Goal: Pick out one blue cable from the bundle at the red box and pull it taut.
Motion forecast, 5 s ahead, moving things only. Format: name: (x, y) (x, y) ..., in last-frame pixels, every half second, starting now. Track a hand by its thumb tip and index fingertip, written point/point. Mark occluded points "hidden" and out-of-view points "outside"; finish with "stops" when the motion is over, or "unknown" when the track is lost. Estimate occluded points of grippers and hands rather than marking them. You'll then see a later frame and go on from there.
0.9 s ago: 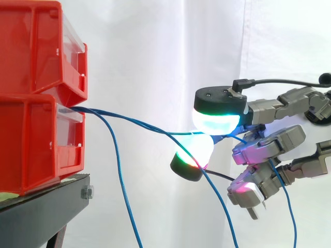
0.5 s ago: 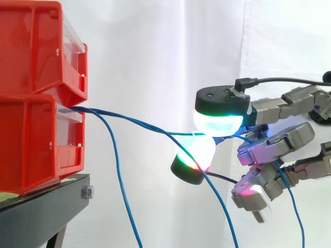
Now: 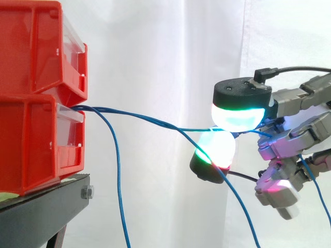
blue cable: (213, 130) (207, 144) (206, 149) (206, 154) stops
robot hand: (219, 136)/(234, 127) (253, 152)/(269, 144) (255, 156)/(273, 150) (256, 161)/(277, 157) (257, 164)/(279, 162) stops

